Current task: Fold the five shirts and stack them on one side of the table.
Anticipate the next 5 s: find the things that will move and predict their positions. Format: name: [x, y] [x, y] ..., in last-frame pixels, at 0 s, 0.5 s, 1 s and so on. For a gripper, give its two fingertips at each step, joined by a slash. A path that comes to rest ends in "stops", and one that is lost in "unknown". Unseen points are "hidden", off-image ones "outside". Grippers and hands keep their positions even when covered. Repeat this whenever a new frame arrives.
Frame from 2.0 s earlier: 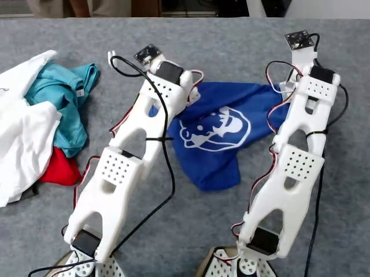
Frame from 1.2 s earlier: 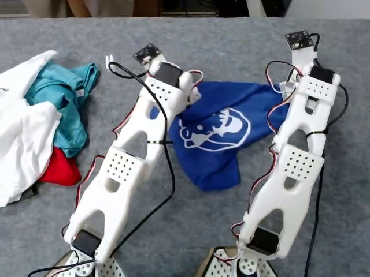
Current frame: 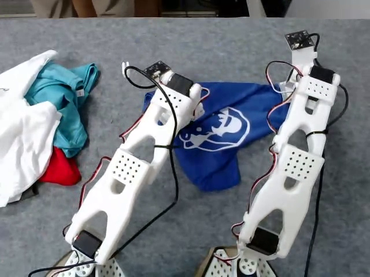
blue printed T-shirt: [217, 122] [216, 122] [216, 121] [207, 100] [212, 106] [228, 139] [219, 134] [196, 102] [197, 100] [196, 106] [195, 126]
left gripper: [183, 122]/[177, 118] [182, 116]/[179, 113] [173, 97]/[169, 95] [131, 58]/[126, 55] [87, 63]/[81, 61] [54, 104]/[47, 104] [64, 94]/[58, 96] [76, 60]/[70, 63] [93, 56]/[87, 58] [97, 70]/[92, 71] [101, 96]/[95, 97]
right gripper: [291, 106]/[295, 106] [291, 106]/[295, 106] [289, 92]/[293, 92] [308, 48]/[313, 46] outside outside outside [295, 13]/[301, 11] [274, 10]/[279, 7] [271, 19]/[276, 17] [273, 55]/[277, 52]

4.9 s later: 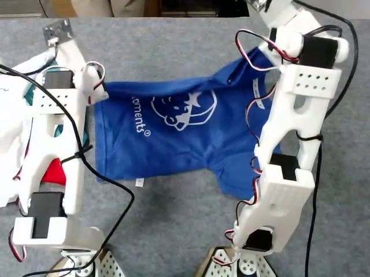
blue printed T-shirt: [195, 124] [194, 132] [194, 136] [194, 138] stops
left gripper: [99, 91]/[94, 92] [108, 119]/[103, 120] [107, 138]/[102, 139] [106, 148]/[101, 149] [105, 153]/[100, 153] [111, 160]/[104, 161] [111, 163]/[99, 163] [110, 157]/[92, 159] [113, 143]/[89, 149] [114, 127]/[91, 136] [112, 117]/[94, 127]
right gripper: [269, 51]/[273, 48] [287, 70]/[292, 68] [272, 124]/[276, 121] [267, 157]/[270, 154] [267, 177]/[270, 174] [266, 182]/[270, 178] [266, 183]/[274, 176] [268, 184]/[278, 173] [271, 184]/[283, 171] [268, 154]/[281, 143] [263, 123]/[276, 116]

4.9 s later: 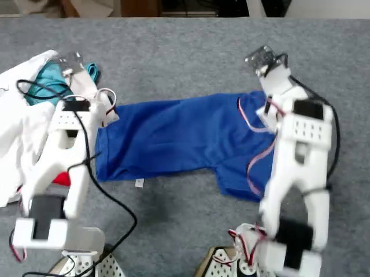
left gripper: [113, 114]/[94, 126] [108, 126]/[95, 132] [101, 122]/[88, 128] [117, 104]/[101, 110] [116, 160]/[101, 161] [110, 160]/[97, 161] [105, 165]/[91, 167] [100, 169]/[87, 172] [102, 169]/[88, 172] stops
right gripper: [264, 123]/[277, 116] [259, 123]/[271, 117] [265, 118]/[277, 111] [263, 107]/[276, 98] [257, 151]/[269, 143] [264, 154]/[276, 144] [254, 180]/[264, 168] [245, 201]/[254, 186] [243, 199]/[249, 184] [241, 195]/[245, 182] [244, 186]/[246, 181]

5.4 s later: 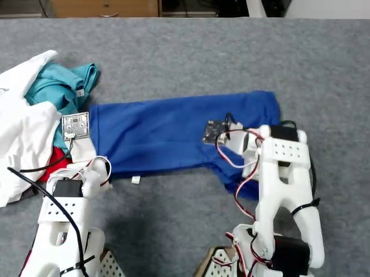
blue printed T-shirt: [191, 138] [190, 136] [189, 135] [187, 133] [186, 132] [186, 132] [186, 132] [183, 130] stops
left gripper: [103, 170]/[90, 173] [103, 170]/[90, 173] [103, 170]/[90, 173] [103, 170]/[90, 173] [104, 170]/[90, 173] [104, 170]/[91, 173] [105, 170]/[91, 173] [105, 170]/[91, 173] [105, 170]/[91, 173] [103, 168]/[89, 171] [94, 152]/[79, 155]
right gripper: [249, 172]/[250, 167] [249, 151]/[251, 146] [250, 129]/[251, 125] [249, 122]/[251, 117] [248, 120]/[250, 113] [245, 137]/[247, 129] [242, 155]/[244, 144] [228, 125]/[231, 114] [221, 124]/[224, 114] [234, 114]/[240, 105] [242, 113]/[249, 104]

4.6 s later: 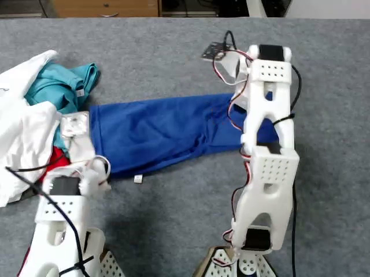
blue printed T-shirt: [183, 130] [183, 130] [183, 130] [183, 130] [183, 130] [179, 130] [179, 128] [194, 124] [213, 122] [221, 117] [224, 118]
left gripper: [102, 168]/[89, 171] [92, 148]/[76, 151] [101, 133]/[79, 147] [105, 134]/[82, 146] [110, 136]/[84, 144] [102, 139]/[91, 143] [105, 120]/[100, 121] [153, 107]/[147, 107] [213, 108]/[208, 107] [243, 105]/[238, 104] [254, 111]/[245, 109]
right gripper: [238, 112]/[244, 103] [243, 113]/[250, 104] [293, 95]/[304, 91] [298, 96]/[308, 95] [302, 98]/[312, 99] [302, 98]/[312, 99] [315, 99]/[324, 101] [323, 99]/[332, 102] stops

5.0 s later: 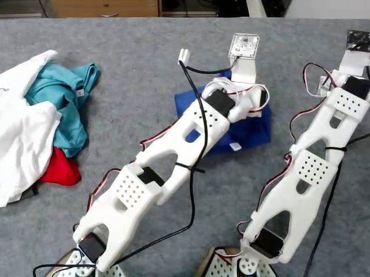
left gripper: [254, 111]/[245, 109] [226, 105]/[215, 105] [198, 99]/[185, 101] [161, 97]/[149, 101] [140, 97]/[130, 102] [140, 97]/[130, 102] [140, 97]/[131, 102] [177, 98]/[166, 102] [195, 110]/[186, 113] [184, 94]/[174, 98] [181, 104]/[171, 108]
right gripper: [323, 99]/[332, 102] [299, 96]/[309, 94] [276, 93]/[286, 87] [245, 114]/[254, 107] [225, 133]/[234, 125] [251, 139]/[258, 131] [283, 139]/[291, 132] [273, 122]/[281, 115] [268, 133]/[276, 126] [279, 102]/[288, 95] [245, 103]/[254, 96]

